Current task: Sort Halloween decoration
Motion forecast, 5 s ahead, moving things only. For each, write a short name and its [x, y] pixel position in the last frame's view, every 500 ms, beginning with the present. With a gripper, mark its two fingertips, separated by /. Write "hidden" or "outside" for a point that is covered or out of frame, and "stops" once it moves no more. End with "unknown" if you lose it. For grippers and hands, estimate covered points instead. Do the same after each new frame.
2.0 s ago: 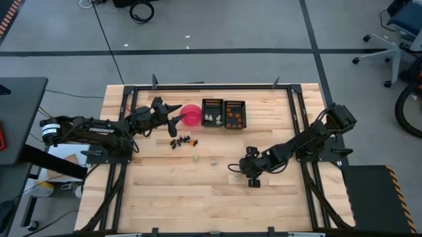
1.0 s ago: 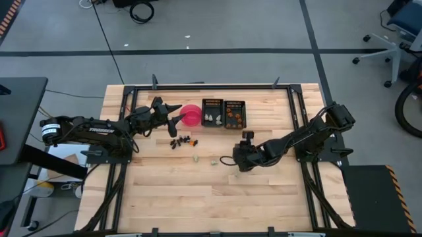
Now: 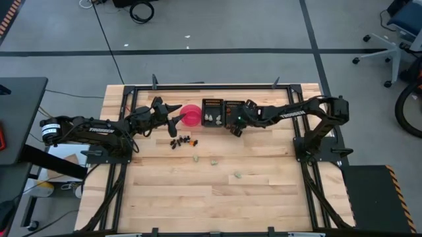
robot's right gripper: [234, 119]/[236, 115] [232, 122]/[235, 116] [221, 136]/[222, 129] [228, 169]/[228, 161] [234, 176]/[236, 168] [236, 178]/[236, 170] [238, 180]/[238, 172] [237, 175]/[237, 171] [223, 156]/[222, 152] [215, 124]/[216, 120] [209, 118]/[210, 114]

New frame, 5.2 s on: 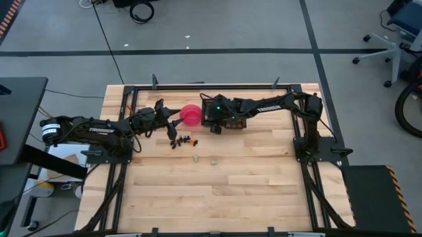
robot's left gripper: [181, 112]/[184, 118] [181, 112]/[184, 118] [181, 117]/[184, 123] [180, 138]/[180, 145] [174, 142]/[175, 148] [174, 144]/[175, 151] [174, 144]/[175, 150] [176, 147]/[176, 148] [185, 127]/[185, 127] [189, 116]/[189, 116] [189, 116]/[191, 119]
robot's right gripper: [208, 119]/[209, 116] [207, 123]/[207, 116] [201, 141]/[200, 134] [205, 140]/[205, 133] [207, 138]/[208, 132] [208, 138]/[209, 132] [208, 138]/[209, 132] stops

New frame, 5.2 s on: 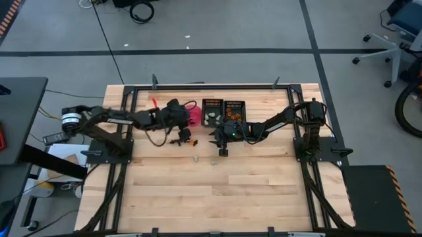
small black figurine: [179, 143] hidden hidden hidden hidden hidden hidden hidden hidden [186, 117] [186, 117]
robot's left gripper: [190, 115]/[191, 119] [183, 137]/[183, 141] [178, 140]/[178, 145] [179, 142]/[179, 146] [180, 144]/[180, 144] [183, 138]/[183, 138] [185, 117]/[185, 117] [189, 116]/[189, 117] [188, 116]/[190, 119] [188, 124]/[189, 128] [182, 133]/[183, 137]

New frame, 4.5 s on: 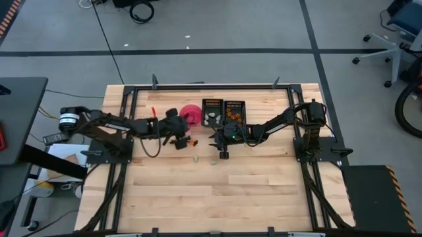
small black figurine: hidden hidden hidden hidden hidden hidden hidden hidden hidden [190, 128] [188, 118]
robot's left gripper: [188, 124]/[189, 128] [182, 133]/[183, 137] [180, 133]/[182, 140] [179, 135]/[182, 142] [180, 135]/[182, 142] [184, 133]/[186, 139] [184, 134]/[187, 140] [185, 138]/[185, 138] [186, 137]/[186, 138] [191, 124]/[191, 124] [188, 115]/[189, 115]

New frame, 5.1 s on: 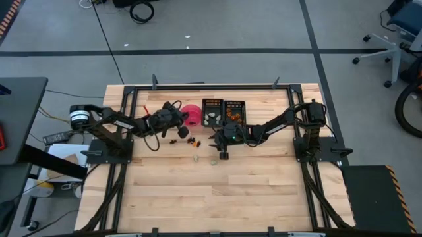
small black figurine: [173, 142] [173, 142] hidden hidden [173, 142] [173, 140] [183, 138] [188, 125] [190, 116] hidden hidden
robot's left gripper: [189, 115]/[189, 115] [189, 115]/[191, 118] [185, 135]/[186, 139] [177, 137]/[178, 140] [174, 138]/[176, 142] [174, 141]/[174, 141] [185, 140]/[185, 140] [190, 126]/[190, 126] [190, 115]/[190, 115] [196, 115]/[196, 115] [195, 115]/[198, 119]

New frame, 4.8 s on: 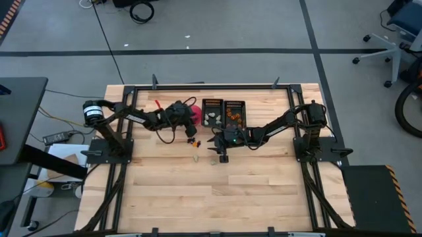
small black figurine: [189, 141] [189, 141] [189, 141] [189, 141] [190, 141] [191, 140] [191, 140] [193, 130] [194, 120] [196, 116] [198, 115]
robot's left gripper: [196, 115]/[197, 118] [194, 112]/[196, 116] [194, 129]/[195, 134] [189, 133]/[190, 139] [189, 136]/[191, 141] [190, 139]/[191, 142] [192, 141]/[192, 141] [194, 130]/[194, 130] [194, 120]/[195, 120] [193, 117]/[196, 120] [199, 133]/[200, 137]

